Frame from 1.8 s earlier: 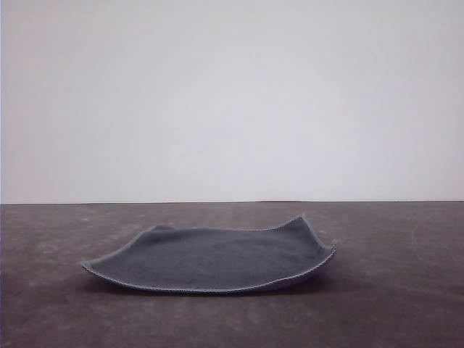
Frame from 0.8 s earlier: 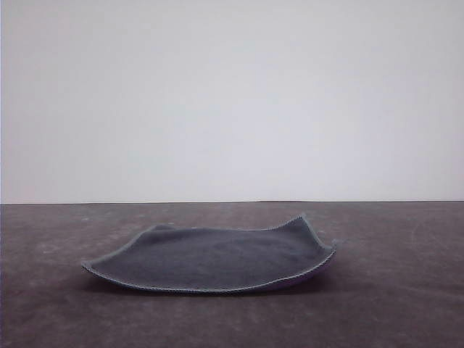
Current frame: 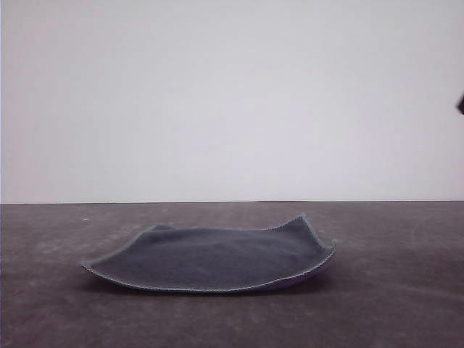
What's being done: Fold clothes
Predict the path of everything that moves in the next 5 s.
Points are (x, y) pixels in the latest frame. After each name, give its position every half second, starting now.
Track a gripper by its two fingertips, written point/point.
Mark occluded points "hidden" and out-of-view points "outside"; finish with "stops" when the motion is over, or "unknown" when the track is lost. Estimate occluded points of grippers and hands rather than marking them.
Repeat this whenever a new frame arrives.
gray and purple cloth: (215, 257) (215, 257) (215, 257) (215, 257) (215, 257) (215, 257) (215, 257) (215, 257) (217, 253) (219, 246) (221, 239)
robot's left gripper: outside outside/(6, 83) outside/(29, 102) (68, 174)/(102, 150) (113, 223)/(142, 203) (155, 233)/(179, 213) (172, 230)/(193, 209) (174, 228)/(182, 220) (168, 226)/(169, 226) (163, 206)/(163, 206) (158, 194)/(158, 194)
robot's right gripper: (460, 107)/(460, 107) (408, 93)/(446, 118) (399, 109)/(440, 138) (342, 160)/(377, 191) (320, 194)/(348, 222) (303, 193)/(327, 218) (292, 208)/(314, 232) (292, 223)/(296, 227) (291, 225)/(292, 226) (293, 200)/(293, 200) (284, 188)/(284, 188)

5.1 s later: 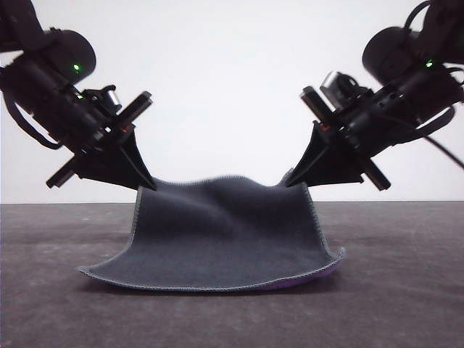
gray and purple cloth: (221, 238) (221, 230) (218, 239) (211, 269) (211, 269) (211, 269) (211, 269) (211, 269) (210, 262) (199, 257) (169, 254)
robot's left gripper: (155, 190)/(155, 189) (139, 203)/(139, 202) (109, 211)/(117, 205) (53, 203)/(86, 178) outside/(29, 107) outside stops
robot's right gripper: (286, 185)/(286, 185) (297, 173)/(298, 173) (316, 182)/(327, 194) (331, 158)/(352, 182) (365, 159)/(389, 181) (368, 172)/(393, 194) (339, 227)/(364, 250) (314, 252)/(336, 277) (315, 273)/(315, 274) (278, 197)/(278, 197) (168, 184)/(169, 184)

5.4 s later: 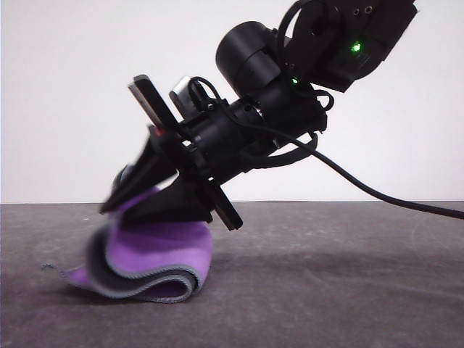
robot's right gripper: (97, 204)/(114, 222) (141, 154)/(164, 178) (284, 155)/(305, 167) (382, 159)/(406, 169) (404, 177)/(405, 177) (401, 174)/(402, 174) (401, 174)/(402, 174) (400, 172)/(401, 172) (387, 153)/(388, 154) (411, 120)/(412, 121) outside

